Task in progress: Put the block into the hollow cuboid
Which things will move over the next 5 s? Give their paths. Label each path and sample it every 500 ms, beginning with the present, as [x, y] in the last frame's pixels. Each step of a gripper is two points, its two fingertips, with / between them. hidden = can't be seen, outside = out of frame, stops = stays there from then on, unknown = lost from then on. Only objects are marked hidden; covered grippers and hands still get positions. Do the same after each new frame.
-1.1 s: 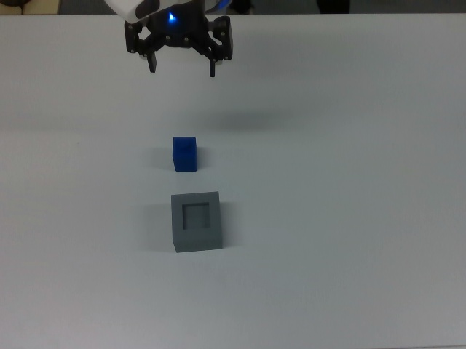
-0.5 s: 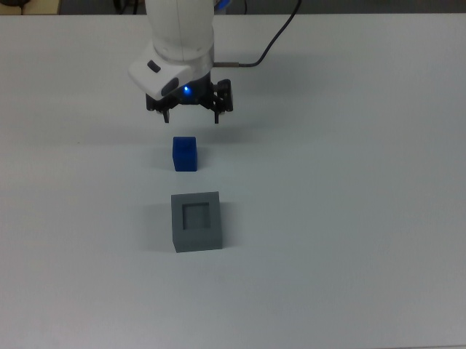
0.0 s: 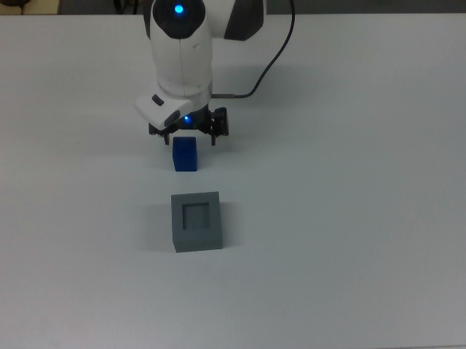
blue block: [185, 153] [184, 154] [181, 158] [179, 167] [181, 191] [184, 206] [189, 208] [194, 206] [193, 201] [194, 207] [194, 207]
gripper: [172, 142]/[214, 142] [175, 148]/[205, 148] [171, 150]/[195, 150] [166, 157]/[192, 155] [168, 188]/[195, 187] [171, 200]/[197, 198] [176, 201]/[202, 199] [182, 200]/[208, 198] [179, 192]/[208, 189] [169, 175]/[218, 170] [150, 99]/[203, 99]

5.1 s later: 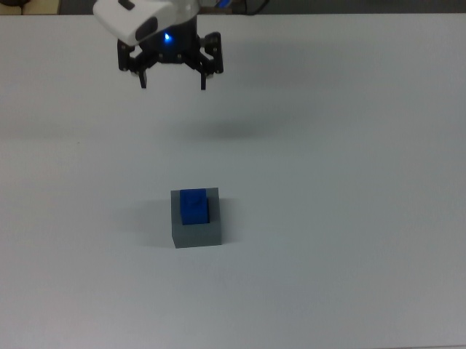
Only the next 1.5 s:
gripper: [147, 85]/[200, 87] [145, 58]/[199, 62] [144, 56]/[198, 62] [140, 56]/[194, 62]

